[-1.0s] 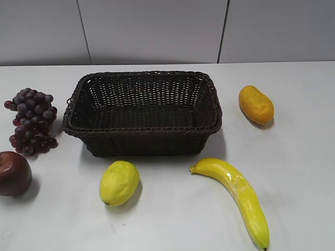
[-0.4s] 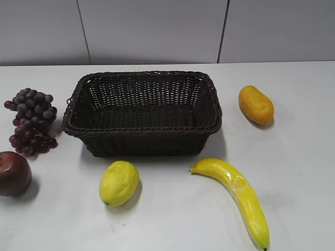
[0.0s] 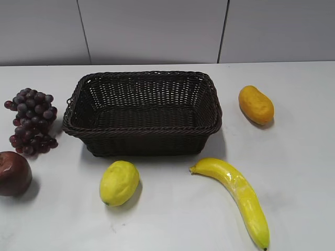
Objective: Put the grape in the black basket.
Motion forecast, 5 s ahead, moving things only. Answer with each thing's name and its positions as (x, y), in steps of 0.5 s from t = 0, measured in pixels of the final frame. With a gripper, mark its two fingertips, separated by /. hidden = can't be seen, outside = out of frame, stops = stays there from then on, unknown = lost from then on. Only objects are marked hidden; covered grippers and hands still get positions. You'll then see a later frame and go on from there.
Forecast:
bunch of purple grapes: (32, 121) (32, 121) (32, 121) (35, 120) (39, 118) (43, 114) (40, 98) (28, 64) (35, 36) (110, 59) (123, 110)
robot's left gripper: outside outside outside (4, 112)/(33, 109) (32, 120)/(59, 116) (42, 122)/(65, 118) (48, 119)/(56, 118) (19, 57)/(25, 57) outside (104, 28)/(110, 28) (120, 99)/(136, 99)

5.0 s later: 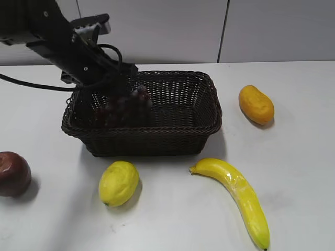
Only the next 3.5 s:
robot's left gripper: (122, 98)/(134, 98) (109, 81)/(137, 81) (2, 5)/(35, 12) outside outside stops

